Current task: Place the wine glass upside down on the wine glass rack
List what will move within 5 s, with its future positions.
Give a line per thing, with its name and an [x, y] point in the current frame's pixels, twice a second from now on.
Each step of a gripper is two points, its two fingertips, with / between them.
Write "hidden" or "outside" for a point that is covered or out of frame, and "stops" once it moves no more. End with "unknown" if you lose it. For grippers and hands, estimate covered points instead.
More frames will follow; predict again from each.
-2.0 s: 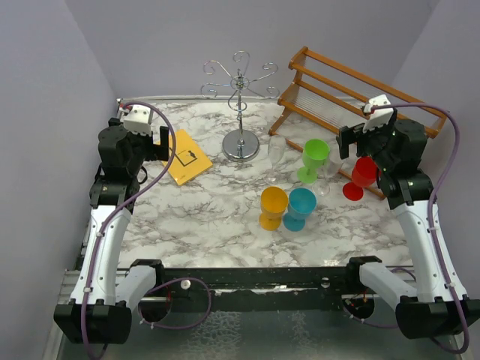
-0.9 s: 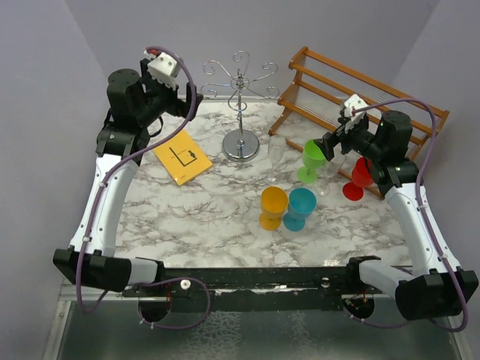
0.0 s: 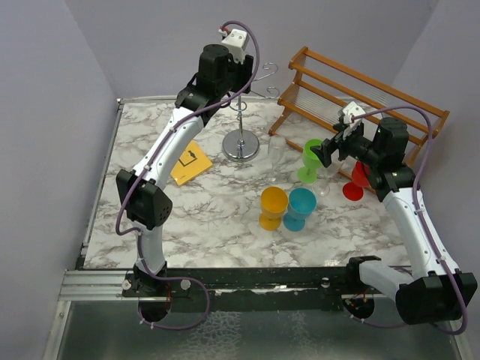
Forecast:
chrome wine glass rack: [240, 109] [239, 108] [234, 110] [228, 111] [221, 112] [214, 115] stops
clear wine glass: [275, 157] [275, 157] [275, 157] [275, 157] [275, 157] [275, 157] [275, 157] [275, 157] [275, 157] [280, 151] [292, 133]
robot's left gripper: [236, 71]/[251, 76] [239, 73]/[241, 73] [235, 76]/[236, 76] [227, 76]/[227, 76] [213, 78]/[214, 79] [208, 83]/[209, 83] [202, 80]/[208, 83] [195, 71]/[215, 79] [182, 65]/[210, 78] [181, 67]/[208, 80] [182, 73]/[211, 85]
robot's right gripper: [311, 146]/[333, 126] [310, 148]/[332, 127] [310, 148]/[331, 127] [310, 149]/[330, 128] [309, 149]/[330, 128] [308, 146]/[328, 125] [305, 152]/[320, 131] [283, 143]/[293, 128] [275, 141]/[282, 131] [278, 139]/[279, 138] [297, 118]/[299, 116]

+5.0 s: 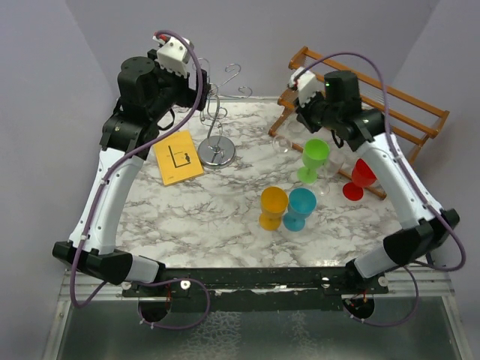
clear wine glass: [292, 133] [304, 71] [284, 74] [284, 77] [268, 71] [206, 37] [156, 30] [161, 60] [192, 85] [198, 88] [203, 89]
robot's left gripper: [182, 72]/[210, 85] [218, 73]/[239, 85] [240, 78]/[253, 85] [245, 81]/[247, 82] [229, 67]/[230, 67] [160, 39]/[161, 39] [108, 27]/[109, 27] [126, 46]/[127, 47] [169, 54]/[170, 55] [179, 55]/[179, 57] [188, 60]/[188, 61]
robot's right gripper: [296, 119]/[298, 117] [324, 59]/[327, 58] [311, 61]/[313, 60] [309, 65]/[311, 64] [300, 76]/[319, 61] [302, 78]/[333, 53] [288, 113]/[310, 86] [285, 121]/[305, 95] [287, 128]/[306, 100] stops

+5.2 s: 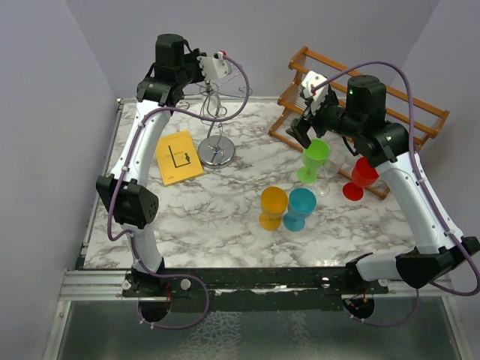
robot's left gripper: [191, 60]/[191, 61] [200, 56]/[200, 57] [197, 56]/[198, 57] [195, 60]/[196, 61] [194, 64]/[195, 64] [194, 68]/[194, 69] [190, 65]/[194, 72] [183, 61]/[191, 75] [166, 55]/[192, 78] [170, 61]/[198, 81] [173, 64]/[200, 83]
robot's right gripper: [286, 130]/[304, 103] [285, 132]/[303, 105] [285, 133]/[303, 105] [285, 133]/[303, 106] [286, 134]/[303, 107] [286, 135]/[304, 108] [286, 135]/[304, 108] [288, 139]/[307, 111] [305, 137]/[327, 115] [337, 143]/[356, 132] [339, 150]/[348, 144]

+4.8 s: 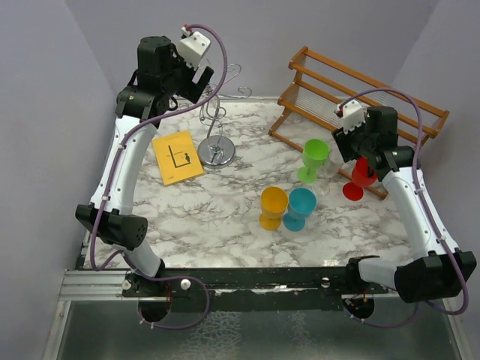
clear wine glass: [329, 171] [329, 171] [329, 171] [326, 173] [307, 151] [294, 102] [293, 83] [293, 83] [293, 83] [279, 75] [245, 47]
robot's left gripper: [173, 64]/[200, 83] [175, 64]/[202, 83] [176, 64]/[204, 84] [177, 65]/[204, 86] [182, 67]/[209, 86] [209, 66]/[233, 78] [236, 80]/[249, 82] [246, 88]/[254, 89] [250, 89]/[252, 89] [244, 76]/[244, 76] [188, 38]/[188, 38]
robot's right gripper: [340, 148]/[353, 141] [337, 154]/[343, 150] [340, 156]/[342, 155] [335, 165]/[336, 164] [320, 137]/[321, 136] [317, 87]/[318, 86] [320, 69]/[322, 68] [318, 68]/[320, 67] [319, 69]/[320, 68] [316, 75]/[326, 68] [316, 79]/[340, 61]

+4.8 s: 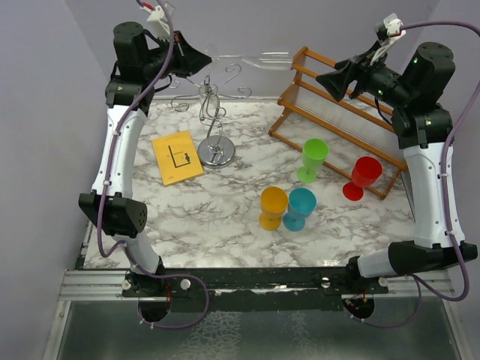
clear wine glass: [255, 60] [231, 27] [218, 21] [227, 40] [229, 56] [229, 70] [228, 79] [227, 86] [227, 88] [227, 88] [232, 86]
robot's left gripper: [210, 58]/[210, 58] [162, 9]/[163, 9] [178, 6]/[179, 7] [208, 19]/[209, 20] [220, 36]/[220, 37] [221, 48]/[221, 49] [222, 56]/[222, 57] [224, 66]/[224, 67] [224, 67]/[224, 68] [225, 69]/[225, 70] [229, 68]/[229, 69]
robot's right gripper: [318, 76]/[334, 65] [312, 94]/[334, 73] [308, 112]/[326, 88] [308, 120]/[325, 97] [307, 121]/[324, 98] [307, 122]/[324, 100] [307, 124]/[324, 101] stops

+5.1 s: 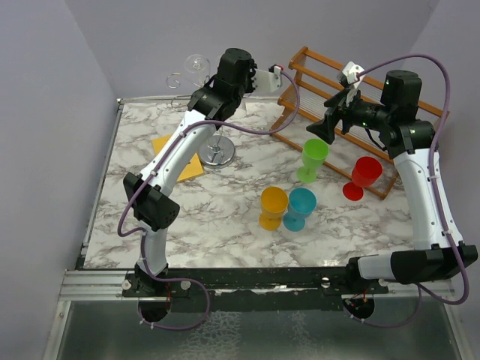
clear wine glass: [233, 85] [240, 80] [241, 79] [239, 78] [236, 78] [235, 80] [235, 82] [233, 84] [231, 85] stops
robot's left gripper: [229, 67]/[230, 68] [235, 63]/[236, 64] [236, 61]/[236, 62] [233, 60]/[233, 60] [228, 59]/[228, 60] [227, 64]/[227, 65] [227, 66]/[227, 67] [226, 68]/[227, 71] [224, 70]/[226, 76] stops

